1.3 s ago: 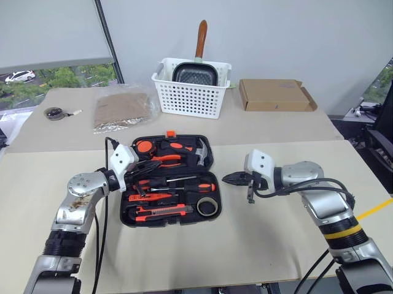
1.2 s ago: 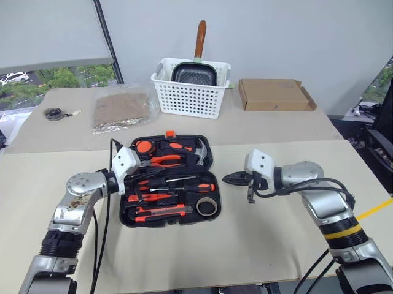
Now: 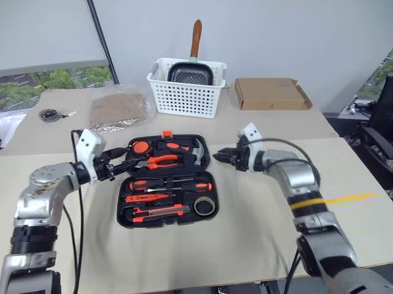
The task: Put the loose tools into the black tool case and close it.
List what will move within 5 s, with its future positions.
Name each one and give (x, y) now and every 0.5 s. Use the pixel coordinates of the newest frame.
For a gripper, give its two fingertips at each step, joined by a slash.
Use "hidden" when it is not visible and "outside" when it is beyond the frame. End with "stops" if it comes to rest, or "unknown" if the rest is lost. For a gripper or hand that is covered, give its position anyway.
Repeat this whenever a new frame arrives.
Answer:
black tool case: (168, 180) (169, 181) (170, 182) (170, 183) (174, 171) (181, 149) (179, 156) (182, 177) (186, 174) (181, 159) (181, 155)
left gripper: (130, 149)/(141, 160) (124, 157)/(133, 163) (125, 164)/(131, 168) (126, 168)/(130, 171) (130, 156)/(132, 159) (138, 130)/(139, 133) (136, 142)/(137, 145) (127, 168)/(134, 187) (97, 157)/(118, 172) (161, 124)/(177, 141) (176, 132)/(191, 147)
right gripper: (217, 151)/(212, 156) (209, 150)/(206, 153) (205, 150)/(203, 153) (202, 149)/(201, 153) (207, 142)/(206, 146) (222, 124)/(220, 127) (224, 137)/(222, 140) (235, 157)/(232, 173) (234, 197)/(235, 221) (210, 166)/(202, 184) (213, 153)/(202, 167)

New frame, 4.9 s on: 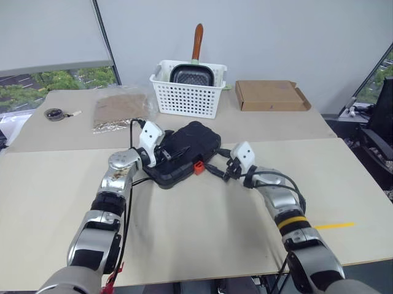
left gripper: (174, 131)/(190, 146) (184, 137)/(196, 151) (187, 137)/(200, 151) (185, 137)/(198, 151) (185, 137)/(198, 152) (185, 138)/(198, 152) (185, 138)/(198, 153) (185, 138)/(198, 153) (184, 138)/(197, 153) (184, 138)/(197, 152) (181, 137)/(194, 151)
right gripper: (214, 150)/(204, 165) (206, 165)/(193, 178) (204, 165)/(198, 173) (203, 164)/(196, 171) (203, 159)/(195, 169) (203, 160)/(193, 172) (203, 165)/(194, 175) (203, 168)/(196, 173) (204, 166)/(196, 172) (204, 165)/(196, 172) (201, 164)/(196, 169)

